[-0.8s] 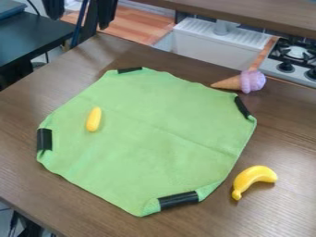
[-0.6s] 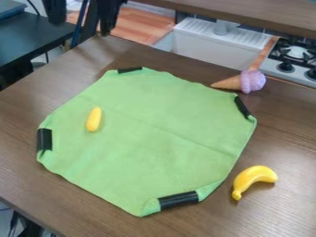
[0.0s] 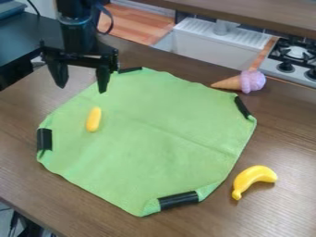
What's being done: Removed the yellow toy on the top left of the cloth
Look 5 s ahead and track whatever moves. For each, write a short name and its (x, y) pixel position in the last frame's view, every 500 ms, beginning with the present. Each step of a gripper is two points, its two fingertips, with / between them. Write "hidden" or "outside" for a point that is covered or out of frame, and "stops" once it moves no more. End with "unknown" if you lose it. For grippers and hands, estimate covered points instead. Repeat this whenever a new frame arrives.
yellow toy corn: (94, 119) (94, 119) (92, 120) (94, 120) (95, 119) (91, 92) (88, 59) (89, 55) (90, 57) (88, 66) (86, 67)
black robot gripper: (62, 89)/(102, 94) (62, 108)/(100, 112) (64, 121)/(101, 122) (76, 121)/(102, 123) (87, 122)/(104, 124) (83, 94)/(100, 96) (80, 62)/(96, 63) (82, 57)/(96, 58) (83, 59)/(96, 60) (81, 68)/(96, 69) (78, 70)/(96, 71)

